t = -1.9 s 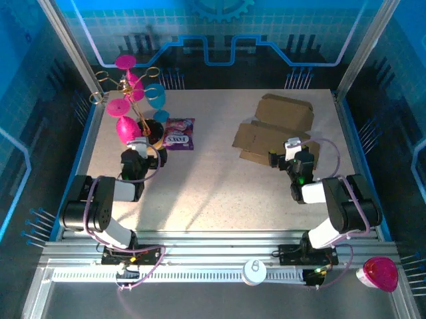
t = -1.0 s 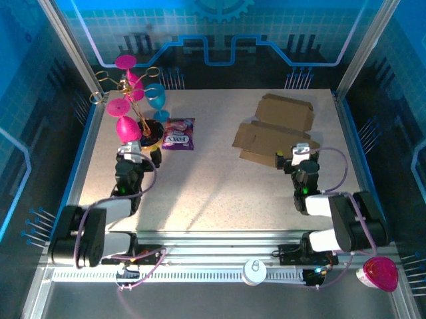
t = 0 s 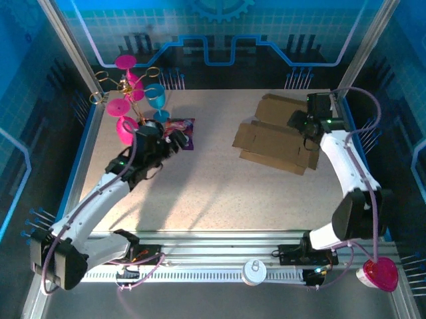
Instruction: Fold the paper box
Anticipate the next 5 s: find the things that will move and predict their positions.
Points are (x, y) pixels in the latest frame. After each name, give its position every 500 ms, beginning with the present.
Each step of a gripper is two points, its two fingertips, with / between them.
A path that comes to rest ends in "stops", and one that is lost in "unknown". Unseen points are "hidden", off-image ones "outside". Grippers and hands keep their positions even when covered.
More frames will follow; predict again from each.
brown cardboard box: (277, 135) (268, 143) (258, 151) (253, 156) (253, 156) (252, 156) (250, 147) (247, 137) (245, 130) (246, 129) (251, 126)
robot's left gripper: (164, 151)/(182, 138) (200, 169)/(210, 161) (199, 164)/(207, 155) (205, 170)/(212, 161) (207, 169)/(212, 162) (209, 164)/(209, 164) (210, 152)/(210, 151) (212, 140)/(212, 140) stops
robot's right gripper: (295, 122)/(311, 132) (265, 146)/(271, 150) (242, 167)/(248, 170) (241, 167)/(247, 170) (240, 167)/(246, 170) (240, 166)/(246, 170) (253, 134)/(265, 143) (258, 151)/(269, 158) (246, 155)/(248, 169) (246, 149)/(246, 156) (249, 148)/(249, 148)

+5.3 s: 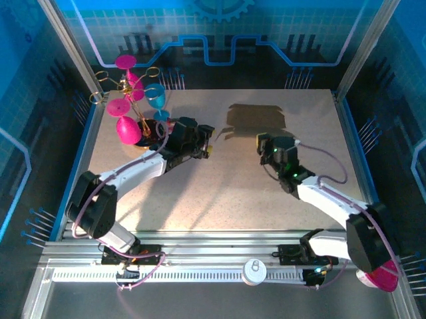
brown cardboard box: (255, 124) (294, 113) (298, 128) (269, 137) (250, 142) (249, 143) (249, 144) (250, 144) (249, 145) (246, 148) (242, 151)
robot's left gripper: (211, 146)/(213, 133) (186, 124)/(195, 110) (173, 131)/(183, 118) (181, 132)/(189, 122) (215, 114)/(220, 108) (223, 119)/(230, 111) (223, 120)/(230, 111) (219, 116)/(226, 106) (227, 120)/(233, 112) (229, 118)/(229, 118) (218, 124)/(218, 124)
robot's right gripper: (259, 136)/(259, 136) (294, 99)/(294, 99) (292, 99)/(292, 99) (250, 109)/(250, 109) (249, 111)/(249, 111) (249, 109)/(249, 109) (250, 111)/(250, 112) (251, 110)/(251, 110) (251, 112)/(251, 112) (251, 116)/(251, 116) (253, 115)/(252, 123)

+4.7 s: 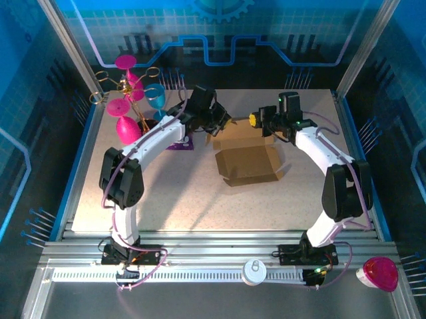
robot's left gripper: (228, 121)/(228, 121) (217, 124)/(217, 124) (217, 123)/(217, 122) (217, 122)/(217, 122) (216, 122)/(217, 122) (216, 122)/(216, 122) (216, 122)/(216, 122) (192, 131)/(197, 122) (199, 161)/(200, 160) (212, 154)/(213, 149) (215, 151)/(216, 144)
robot's right gripper: (250, 118)/(250, 119) (250, 112)/(249, 121) (245, 113)/(244, 121) (242, 112)/(241, 116) (244, 113)/(243, 117) (242, 111)/(242, 114) (241, 115)/(241, 115) (249, 121)/(249, 121) (257, 117)/(257, 118) (264, 116)/(263, 116) (264, 115)/(264, 115)

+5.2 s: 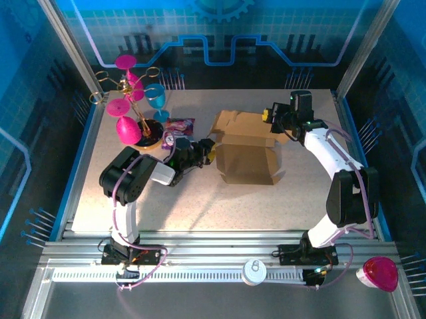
brown cardboard box: (248, 145) (248, 145) (248, 144) (247, 144) (249, 144) (251, 144) (253, 150) (252, 149) (249, 152) (247, 156) (247, 161)
robot's left gripper: (215, 152)/(216, 144) (211, 150)/(212, 144) (211, 146)/(211, 138) (217, 145)/(218, 137) (221, 147)/(224, 139) (223, 148)/(227, 143) (219, 147)/(228, 140) (205, 142)/(218, 140) (202, 143)/(215, 144) (210, 143)/(211, 143) (203, 146)/(206, 145)
robot's right gripper: (264, 115)/(264, 115) (265, 114)/(265, 114) (265, 114)/(265, 114) (265, 113)/(265, 113) (265, 112)/(265, 113) (264, 112)/(264, 113) (264, 112)/(264, 112) (259, 116)/(259, 116) (255, 118)/(255, 118) (250, 119)/(250, 119) (244, 127)/(244, 127)

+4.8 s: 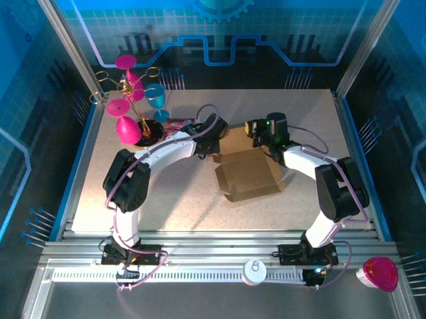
brown cardboard box: (246, 159) (249, 163) (248, 158) (250, 156) (252, 156) (254, 157) (254, 156) (254, 156) (256, 156) (255, 156) (254, 152)
robot's left gripper: (207, 146)/(207, 146) (206, 151)/(219, 148) (178, 140)/(185, 138) (203, 153)/(209, 153) (209, 156)/(216, 158) (216, 158)/(222, 161) (221, 159)/(228, 163) (220, 159)/(227, 162) (225, 159)/(231, 161) (223, 154)/(230, 156) (222, 150)/(228, 151)

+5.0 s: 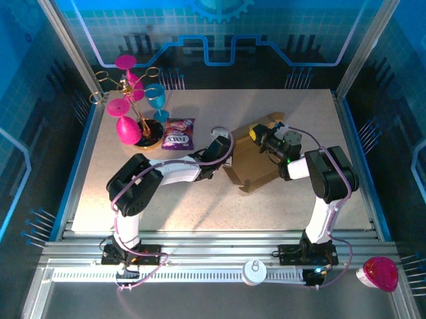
brown cardboard box: (254, 152) (255, 151) (253, 151) (245, 151) (241, 153) (240, 153) (243, 152) stops
robot's left gripper: (222, 150)/(228, 151) (223, 145)/(224, 145) (222, 144)/(222, 144) (213, 142)/(214, 142) (208, 140)/(209, 140) (205, 139)/(206, 139) (208, 137)/(209, 137) stops
robot's right gripper: (249, 127)/(249, 127) (251, 125)/(251, 125) (253, 122)/(252, 127) (278, 97)/(279, 110) (285, 118)/(290, 129) (278, 103)/(283, 109) (263, 108)/(270, 115) (260, 107)/(264, 112) (261, 110)/(262, 111) (279, 121)/(284, 129) (274, 140)/(280, 146)

